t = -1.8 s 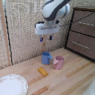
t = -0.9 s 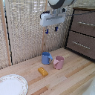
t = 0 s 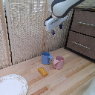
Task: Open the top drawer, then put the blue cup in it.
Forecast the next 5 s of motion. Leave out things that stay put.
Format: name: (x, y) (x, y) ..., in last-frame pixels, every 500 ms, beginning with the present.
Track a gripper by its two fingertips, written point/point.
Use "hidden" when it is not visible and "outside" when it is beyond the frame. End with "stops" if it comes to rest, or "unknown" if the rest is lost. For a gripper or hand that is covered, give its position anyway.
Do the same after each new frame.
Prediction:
brown fabric top drawer: (84, 22) (84, 22) (84, 22) (84, 22) (84, 22) (84, 22) (84, 22) (84, 22) (84, 22) (84, 22) (83, 24)
gripper: (60, 29)/(54, 33) (61, 27)/(55, 33) (64, 25)/(58, 32) (70, 23)/(64, 31) (78, 20)/(73, 29) (85, 18)/(81, 27) (86, 19)/(83, 28) (88, 22)/(85, 30) (88, 22)/(85, 31) (87, 23)/(86, 26) (83, 25)/(83, 26)

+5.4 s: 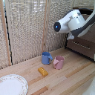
brown fabric top drawer: (81, 25) (80, 27) stops
gripper: (79, 27)/(78, 28) (76, 28)/(76, 30) (75, 26)/(73, 31) (74, 26)/(70, 35) (73, 31)/(69, 39) (72, 35)/(66, 42) (69, 38)/(62, 44) (66, 40)/(58, 45) (62, 42)/(54, 46) (57, 45)/(50, 48) (53, 50)/(45, 52)

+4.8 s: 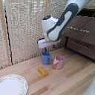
blue cup: (46, 58) (45, 58) (44, 57) (44, 57) (42, 55) (43, 47) (46, 38) (50, 28) (55, 18) (61, 8) (70, 0)
gripper: (54, 48)/(47, 50) (52, 52)/(45, 54) (51, 54)/(44, 56) (48, 55)/(44, 57) (45, 55)/(45, 55) (46, 46)/(46, 46) (50, 36)/(49, 37) (55, 28)/(54, 28) (60, 18)/(59, 18) (66, 8)/(65, 8) outside

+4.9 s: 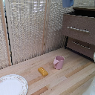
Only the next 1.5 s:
blue cup: (68, 0) (78, 0) (82, 4) (84, 6)
gripper: outside outside (91, 0)/(91, 0) (89, 6)/(88, 6)

